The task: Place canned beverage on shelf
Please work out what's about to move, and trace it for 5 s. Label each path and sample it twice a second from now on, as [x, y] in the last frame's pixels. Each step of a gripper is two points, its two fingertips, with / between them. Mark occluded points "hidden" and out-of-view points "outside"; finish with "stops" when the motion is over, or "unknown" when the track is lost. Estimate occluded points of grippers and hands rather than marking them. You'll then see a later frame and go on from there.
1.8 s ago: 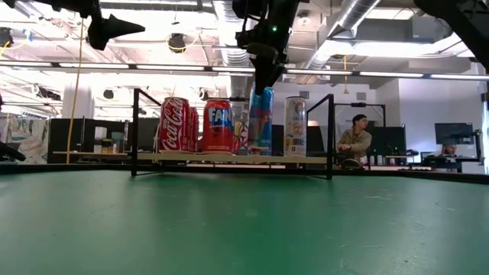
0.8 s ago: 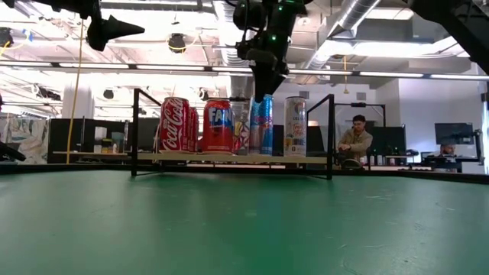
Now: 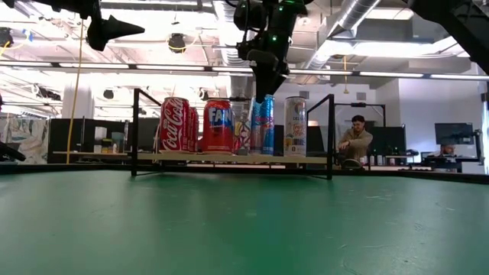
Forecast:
robot's left gripper: [146, 30]/[146, 0] [146, 30]/[146, 0] [146, 30]/[146, 0] [143, 34]/[148, 12] [142, 35]/[148, 15] [146, 32]/[147, 6] [137, 7]/outside [134, 5]/outside [134, 12]/outside [134, 12]/outside [135, 6]/outside
robot's right gripper: [259, 103]/[266, 104] [259, 102]/[267, 103] [255, 62]/[266, 67] outside/[281, 8] outside outside outside outside outside outside outside

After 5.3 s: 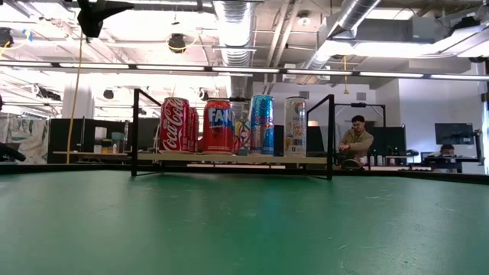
white Celsius can: hidden hidden hidden hidden hidden hidden hidden hidden hidden [355, 65] [315, 81]
robot's left gripper: [134, 5]/outside [135, 7]/outside [135, 7]/outside [135, 7]/outside [135, 7]/outside [135, 8]/outside [135, 8]/outside [118, 14]/outside [120, 46]/[119, 16] [120, 47]/[119, 18] [119, 53]/[118, 25]
robot's right gripper: outside outside outside outside outside outside outside outside outside [345, 23]/[370, 39] [307, 51]/[326, 61]

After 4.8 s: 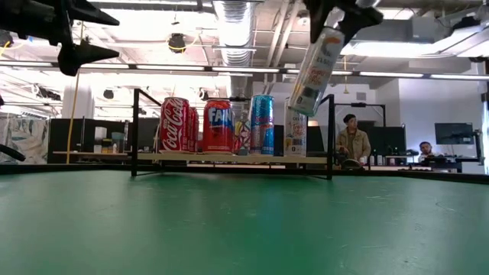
white Celsius can: [317, 72] [312, 94] [310, 102] [307, 109] [306, 120] [301, 121] [304, 120] stops
robot's right gripper: [316, 43]/[338, 54] [306, 70]/[321, 76] [310, 80]/[323, 85] [307, 87]/[320, 92] [305, 98]/[317, 102] [300, 97]/[313, 102] [304, 97]/[316, 102] [306, 98]/[319, 102] [303, 97]/[319, 103] [299, 90]/[317, 97] [298, 91]/[314, 96]

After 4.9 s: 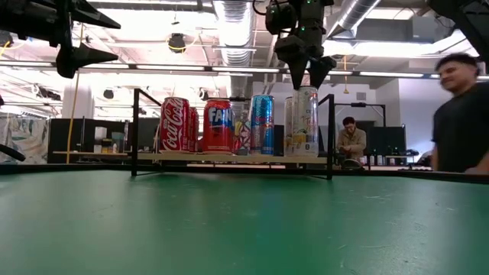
robot's left gripper: [118, 56]/[120, 28] [118, 56]/[120, 28] [119, 55]/[119, 27] [119, 53]/[118, 23] [119, 52]/[116, 20] [119, 51]/[115, 18] [119, 52]/[118, 21] [120, 46]/[118, 15] [120, 49]/[119, 20] [120, 43]/[117, 18] [130, 50]/[130, 49]
robot's right gripper: [298, 91]/[315, 96] [299, 92]/[314, 96] [296, 91]/[314, 95] [296, 93]/[315, 95] [292, 92]/[314, 95] [293, 85]/[315, 90] [294, 17]/[310, 29] outside/[329, 8] outside/[312, 30] [334, 41]/[334, 42] [350, 65]/[350, 65]

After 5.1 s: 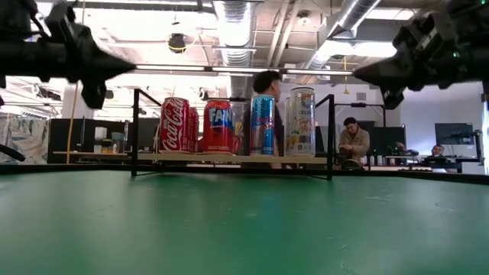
robot's left gripper: [132, 61]/[132, 61] [133, 95]/[133, 95] stops
robot's right gripper: [353, 72]/[353, 72] [358, 112]/[357, 112] [361, 122]/[359, 122] [363, 127]/[362, 128] stops

